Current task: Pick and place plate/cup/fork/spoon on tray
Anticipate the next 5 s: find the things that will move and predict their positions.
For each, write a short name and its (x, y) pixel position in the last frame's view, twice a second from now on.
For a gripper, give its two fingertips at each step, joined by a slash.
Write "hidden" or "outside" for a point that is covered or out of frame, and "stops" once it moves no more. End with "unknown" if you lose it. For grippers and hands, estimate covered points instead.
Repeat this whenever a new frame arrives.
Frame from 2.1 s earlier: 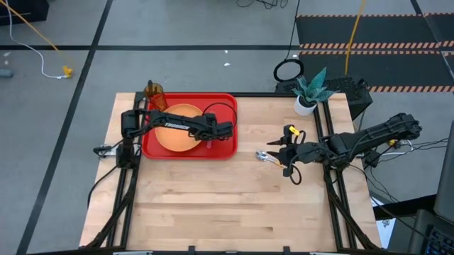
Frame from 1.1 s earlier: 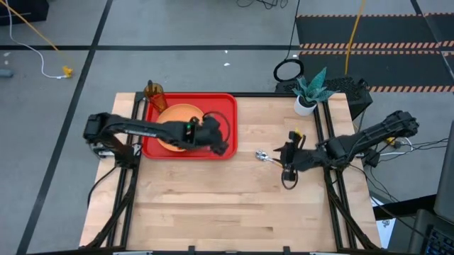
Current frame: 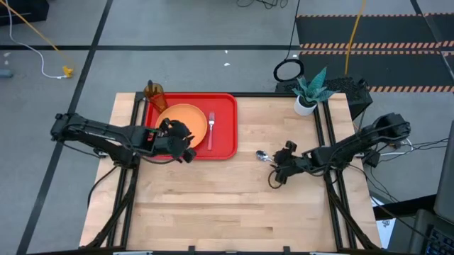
spoon with orange handle: (272, 161) (271, 162) (271, 163) (270, 163) (267, 164) (263, 165) (254, 157) (240, 143) (225, 132) (216, 125) (222, 123)
robot's right gripper: (270, 164)/(273, 156) (268, 162)/(269, 159) (267, 162)/(268, 161) (266, 164)/(269, 160) (271, 164)/(273, 161) (270, 165)/(270, 164) (254, 157)/(254, 156) (238, 141)/(238, 141) (220, 134)/(221, 133) (215, 123)/(216, 123) (221, 120)/(222, 120)

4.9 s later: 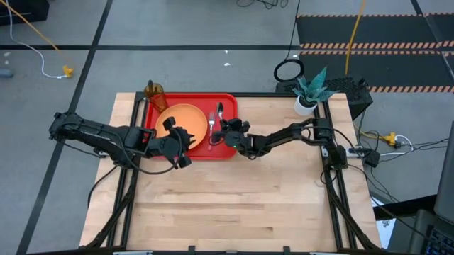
robot's right gripper: (221, 120)/(222, 120) (224, 122)/(224, 122) (223, 124)/(224, 124) (224, 125)/(227, 125) (221, 126)/(225, 126) (211, 130)/(213, 127) (214, 138)/(214, 138) (225, 142)/(225, 142) (229, 138)/(229, 138) (227, 142)/(227, 142) (226, 143)/(226, 143)

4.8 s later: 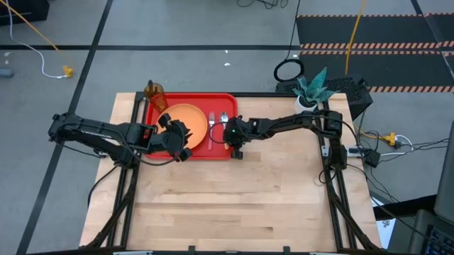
robot's left gripper: (190, 130)/(192, 133) (192, 130)/(194, 133) (192, 130)/(194, 133) (192, 129)/(194, 133) (193, 129)/(195, 133) (193, 129)/(195, 133) (193, 129)/(195, 133) (187, 131)/(189, 134) (185, 137)/(186, 141) (188, 143)/(188, 147) (188, 145)/(188, 145)
robot's right gripper: (226, 143)/(226, 143) (225, 143)/(225, 143) (225, 143)/(225, 143) (225, 143)/(225, 143) (225, 144)/(225, 144) (223, 145)/(223, 145) (222, 145)/(222, 145) (238, 144)/(238, 144) (261, 139)/(261, 139) (270, 143)/(270, 143) (275, 146)/(275, 146)

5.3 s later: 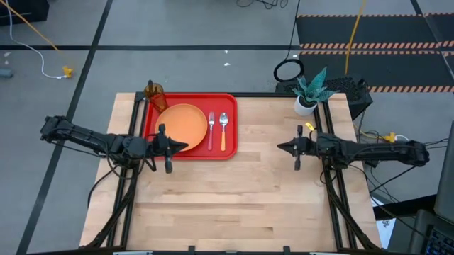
robot's left gripper: (189, 145)/(189, 145) (185, 141)/(185, 141) (177, 135)/(177, 135) (177, 135)/(177, 135) (178, 137)/(178, 137) (183, 147)/(183, 147) (183, 158)/(183, 158) (183, 157)/(183, 157) (181, 148)/(181, 148) (177, 145)/(177, 145) (178, 145)/(178, 145)
robot's right gripper: (277, 146)/(277, 146) (281, 145)/(281, 145) (283, 147)/(283, 147) (283, 153)/(283, 153) stops

